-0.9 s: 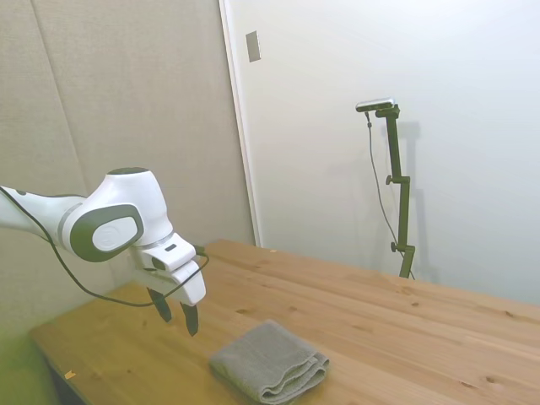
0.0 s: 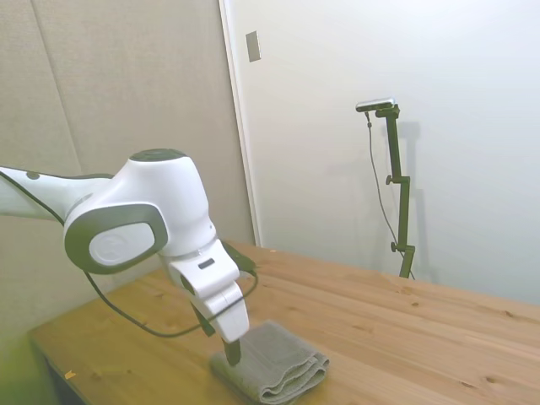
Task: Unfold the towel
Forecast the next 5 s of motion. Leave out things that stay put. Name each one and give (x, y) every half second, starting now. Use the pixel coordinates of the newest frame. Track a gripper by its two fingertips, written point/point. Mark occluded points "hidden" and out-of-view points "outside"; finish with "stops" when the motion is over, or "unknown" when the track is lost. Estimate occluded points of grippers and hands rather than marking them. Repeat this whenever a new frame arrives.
gray towel: (270, 361) (270, 361) (270, 361) (270, 361) (270, 361) (269, 362) (268, 363) (263, 353) (253, 344) (247, 344) (245, 349)
gripper: (235, 360)/(213, 333) outside/(255, 373) outside/(257, 377) outside/(255, 377) outside/(256, 383) (270, 398)/(261, 386) (266, 379)/(265, 378) (257, 311)/(257, 311) (220, 277)/(220, 277) (184, 291)/(184, 291) (186, 304)/(181, 302)

